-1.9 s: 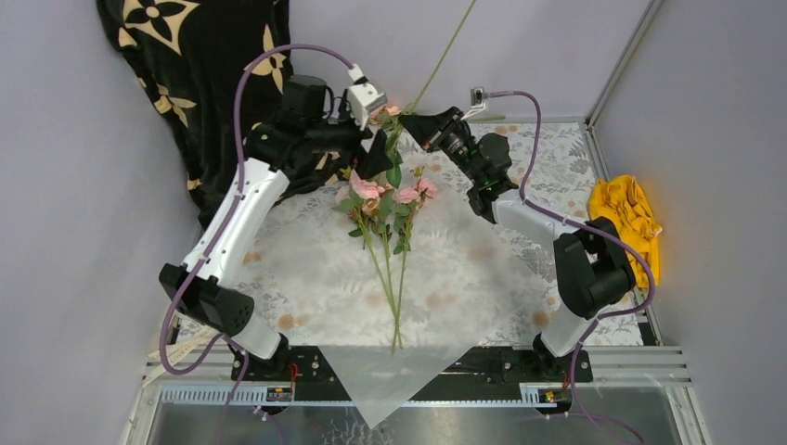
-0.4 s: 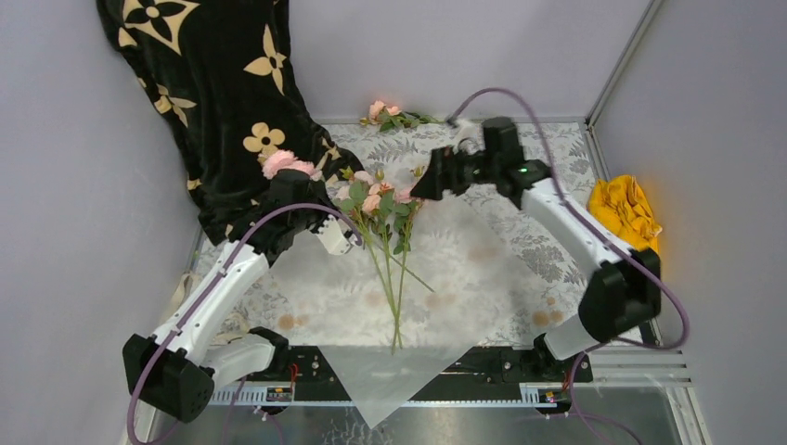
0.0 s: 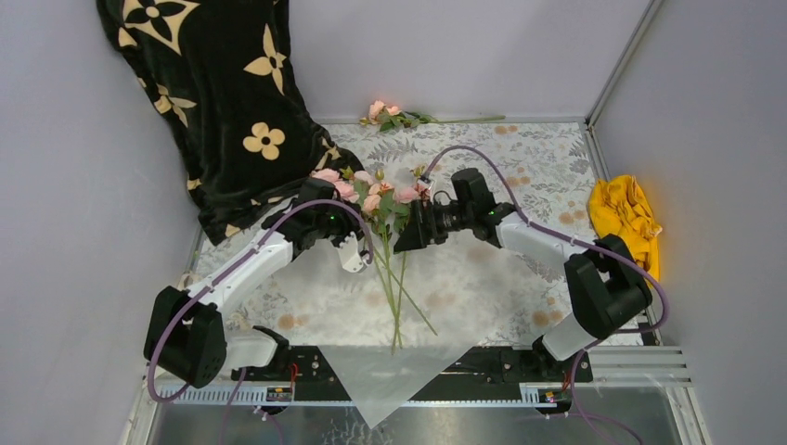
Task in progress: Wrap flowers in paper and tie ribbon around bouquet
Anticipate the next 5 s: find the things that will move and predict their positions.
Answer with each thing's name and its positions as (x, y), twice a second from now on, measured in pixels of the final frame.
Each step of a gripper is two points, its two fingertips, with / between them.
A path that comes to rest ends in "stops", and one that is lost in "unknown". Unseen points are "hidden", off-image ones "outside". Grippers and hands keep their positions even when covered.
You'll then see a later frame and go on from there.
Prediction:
pink rose stem: (375, 243) (381, 238) (387, 234) (393, 234) stops
peach rose stem with bud: (416, 117) (416, 117) (416, 117) (416, 117) (416, 117) (416, 117) (416, 117) (417, 118) (413, 86) (406, 106) (410, 182)
robot's left gripper: (359, 210)/(359, 210) (365, 205)/(365, 206) (370, 173)/(350, 193) (310, 155)/(325, 188) (349, 137)/(373, 146) (368, 116)/(389, 132) (364, 103)/(380, 123) (372, 114)/(372, 114) (353, 85)/(353, 85) (340, 99)/(340, 99) (351, 156)/(351, 156)
robot's right gripper: (394, 248)/(408, 244) (376, 256)/(377, 256) (387, 249)/(387, 249) (387, 238)/(403, 241) (402, 165)/(423, 166) (405, 159)/(425, 162) (408, 162)/(429, 162) (412, 164)/(433, 163) (421, 166)/(441, 165) (428, 148)/(451, 135) (404, 185)/(422, 171)

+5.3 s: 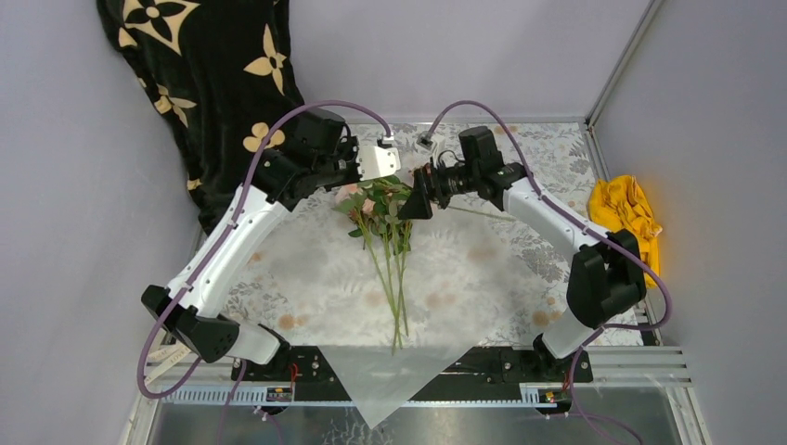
pink rose stem: (393, 234) (393, 234) (393, 233) (393, 232) (393, 231) (393, 231) (393, 231) (393, 231) (392, 231) (419, 215) (431, 207)
peach rose stem with bud: (418, 198) (417, 219) (406, 220) (396, 221) (391, 221) (391, 221) (391, 221) (391, 221) (390, 221) (418, 206) (431, 197)
small pink rose stem: (368, 234) (368, 234) (368, 234) (368, 234) (368, 234) (368, 234) (368, 234) (368, 234) (366, 234) (395, 218) (408, 210)
pink rose stem: (389, 238) (389, 238) (388, 238) (388, 238) (387, 238) (387, 238) (387, 238) (387, 238) (386, 238) (414, 223) (428, 214)
pink rose stem: (407, 234) (407, 234) (407, 235) (407, 236) (407, 236) (407, 236) (407, 236) (407, 236) (406, 236) (433, 221) (446, 213)
translucent white wrapping paper: (393, 293) (393, 293) (393, 293) (393, 293) (393, 293) (393, 293) (393, 293) (393, 293) (393, 293) (420, 270) (433, 261)
robot's left gripper: (348, 164)/(348, 164) (347, 166)/(350, 172) (280, 172)/(311, 194) (273, 220)/(303, 237) (266, 237)/(295, 250) (259, 251)/(287, 262) (261, 251)/(289, 261) (261, 251)/(290, 260) (261, 251)/(290, 260) (288, 236)/(313, 251) (331, 226)/(349, 246)
robot's right gripper: (398, 216)/(410, 202) (392, 218)/(392, 218) (375, 216)/(375, 216) (374, 222)/(393, 224) (425, 194)/(458, 186) (463, 197)/(489, 194) (449, 204)/(464, 206) (443, 208)/(454, 211) (446, 212)/(446, 212) (475, 199)/(475, 199) (491, 164)/(507, 166)

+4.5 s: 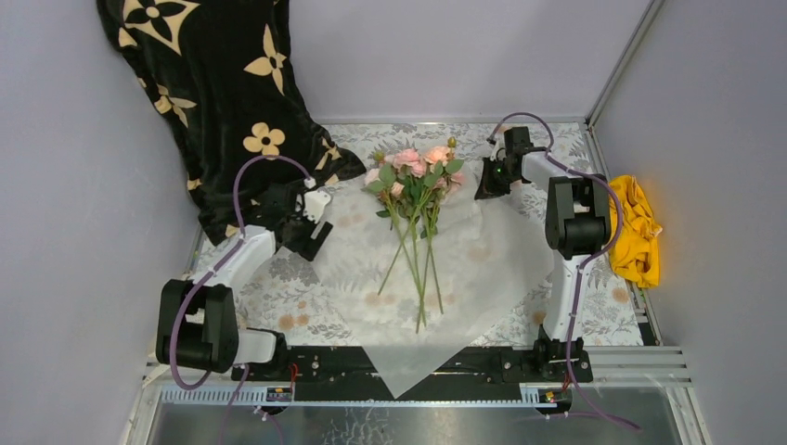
pink rose stem: (421, 214) (432, 206) (443, 199) (449, 195) (445, 197) stops
peach rose stem with bud: (421, 205) (432, 196) (443, 187) (451, 183) (454, 187) stops
small pink rose stem: (397, 216) (408, 209) (420, 202) stops
pink rose stem: (416, 221) (428, 213) (441, 205) stops
pink rose stem: (435, 220) (447, 212) (459, 204) stops
translucent white wrapping paper: (422, 269) (434, 260) (446, 251) (454, 246) stops
robot's left gripper: (292, 234)/(316, 250) (333, 225)/(352, 246) (403, 245)/(403, 245) (439, 252)/(439, 252) (430, 264)/(431, 266) (356, 237)/(365, 255) (390, 250)/(385, 284) (425, 328)/(407, 351) (434, 338)/(424, 355) (434, 339)/(427, 352) (441, 339)/(435, 351)
robot's right gripper: (477, 198)/(477, 198) (490, 164)/(509, 166) (499, 208)/(519, 210) (457, 244)/(459, 244) (460, 247)/(462, 248) (465, 216)/(469, 217) (470, 219)/(478, 222) (470, 263)/(479, 265) (472, 273)/(482, 274) stops

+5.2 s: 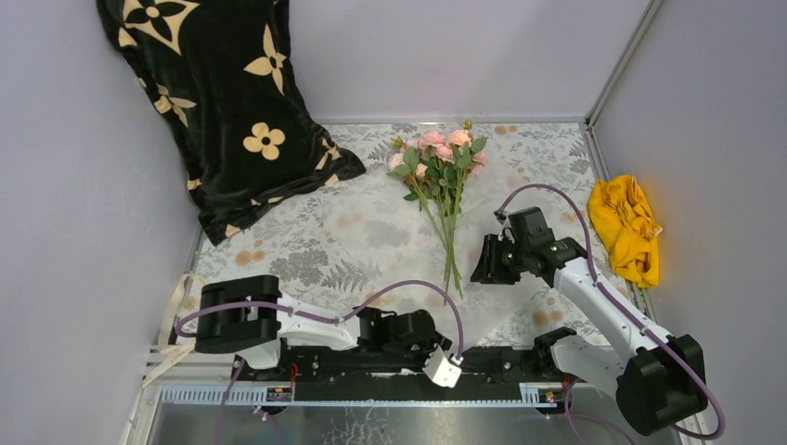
translucent white wrapping paper: (454, 246) (454, 242) (452, 235) stops
robot's left gripper: (442, 339)/(436, 351) (452, 297)/(452, 297) (440, 268)/(440, 268) (427, 267)/(427, 267) (428, 261)/(428, 261) (421, 255)/(427, 263) (424, 282)/(424, 282) (411, 284)/(411, 284) (401, 291)/(401, 291) (393, 296)/(393, 296) (434, 278)/(436, 280)
robot's right gripper: (471, 279)/(480, 280) (464, 280)/(475, 282) (462, 241)/(480, 244) (458, 269)/(477, 274) (459, 282)/(471, 287) (463, 286)/(463, 286) (466, 283)/(466, 283) (469, 283)/(469, 283) (470, 283)/(470, 283) stops

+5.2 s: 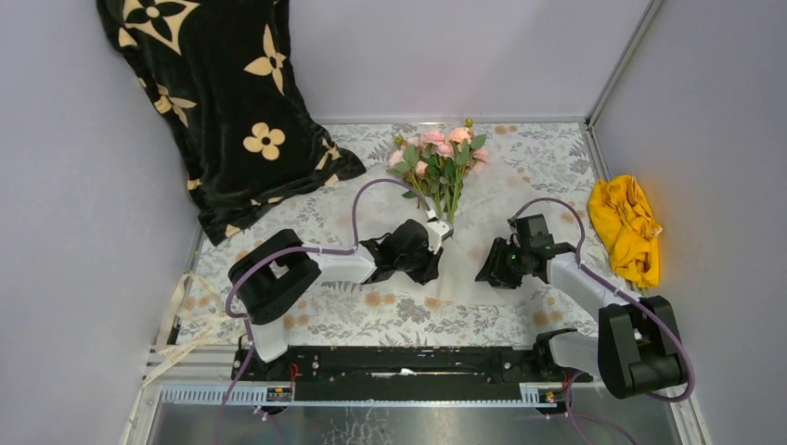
translucent white wrapping paper: (448, 230) (448, 230) (448, 230) (447, 228) (446, 224) (445, 220) (434, 214) (429, 212) (424, 211) (429, 213) (438, 213)
robot's left gripper: (435, 272)/(437, 275) (432, 273)/(435, 275) (432, 273)/(434, 275) (431, 274)/(433, 275) (451, 263)/(454, 266) (443, 264)/(447, 267) (434, 254)/(438, 257) (421, 254)/(427, 258) (411, 252)/(418, 257) (438, 259)/(444, 264) (444, 256)/(450, 260)
robot's right gripper: (476, 278)/(486, 282) (487, 276)/(503, 289) (481, 302)/(496, 318) (490, 294)/(492, 296) (496, 274)/(496, 274) (485, 263)/(485, 263) (456, 262)/(456, 262) (444, 255)/(444, 255) (452, 264)/(452, 264) (455, 265)/(455, 265) (466, 269)/(466, 269)

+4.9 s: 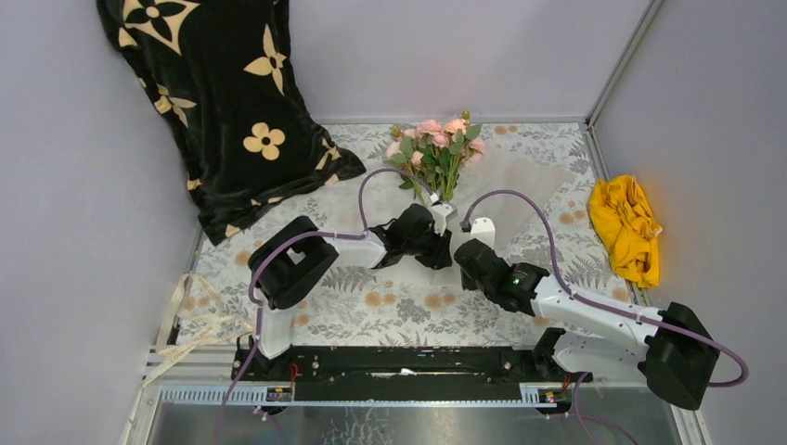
pink rose stem: (434, 191) (434, 191) (429, 189) (429, 189) (429, 189) (429, 189) (423, 194) (423, 194) (423, 194) (422, 199) (421, 203)
peach rose stem with bud: (448, 181) (448, 181) (444, 181) (444, 181) (444, 181) (444, 181) (438, 188) (438, 188) (438, 188) (437, 193) (437, 198)
pink rose stem: (438, 194) (438, 194) (432, 193) (432, 193) (432, 193) (432, 193) (426, 200) (425, 200) (425, 200) (424, 205) (423, 209)
pink rose stem: (453, 192) (453, 192) (448, 193) (448, 193) (448, 193) (448, 193) (442, 200) (441, 200) (441, 200) (441, 206) (440, 210)
translucent white wrapping paper: (440, 213) (426, 211) (416, 210) (416, 210) (416, 210) (413, 213) (404, 221) (403, 221) (403, 221) (401, 225) (398, 229)
robot's left gripper: (443, 256)/(450, 260) (436, 253)/(444, 258) (417, 247)/(434, 256) (416, 192)/(429, 199) (445, 195)/(459, 200) (424, 200)/(424, 200) (396, 231)/(396, 231) (394, 228)/(394, 228) stops
robot's right gripper: (466, 269)/(466, 269) (450, 265)/(450, 265) (437, 273)/(437, 273) (434, 273)/(434, 273) (434, 274)/(434, 274) (435, 277)/(437, 273) (420, 290)/(436, 264) (393, 279)/(412, 262) (418, 254)/(418, 254) (398, 281)/(398, 281) (393, 303)/(393, 303)

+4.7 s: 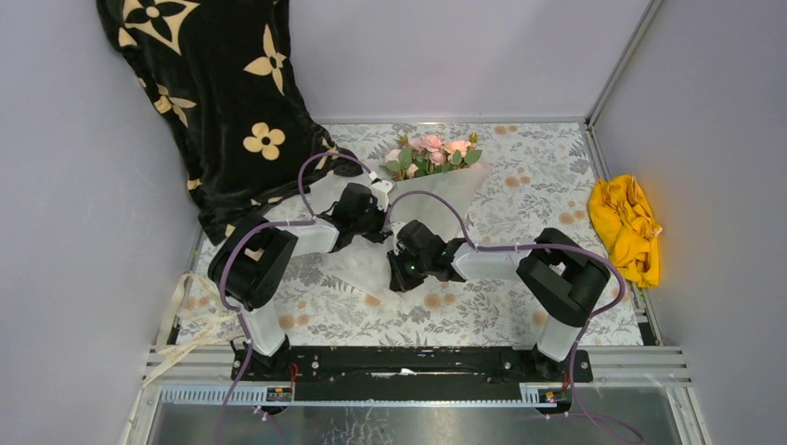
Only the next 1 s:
robot's right gripper: (391, 289)/(391, 289) (394, 311)/(394, 311) (401, 295)/(411, 288)

